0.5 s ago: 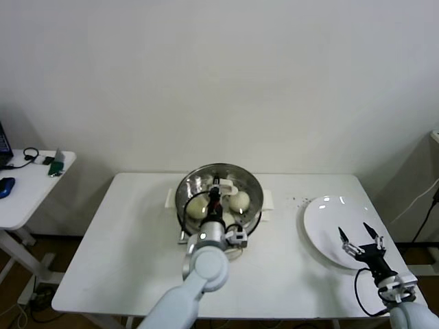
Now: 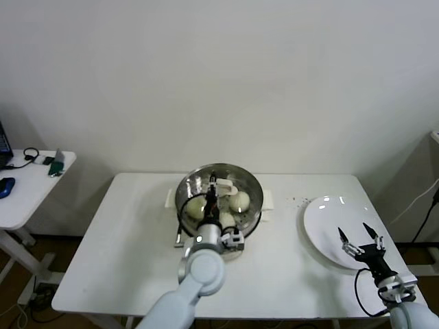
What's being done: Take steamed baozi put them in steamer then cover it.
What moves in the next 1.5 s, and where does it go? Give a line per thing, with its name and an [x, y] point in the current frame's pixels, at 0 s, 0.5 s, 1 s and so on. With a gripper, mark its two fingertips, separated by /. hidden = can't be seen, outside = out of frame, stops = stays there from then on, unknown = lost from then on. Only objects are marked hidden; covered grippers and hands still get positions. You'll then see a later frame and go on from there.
robot's left gripper: [212, 175]/[213, 183] [206, 173]/[210, 192] [188, 172]/[198, 191] [137, 186]/[165, 199]

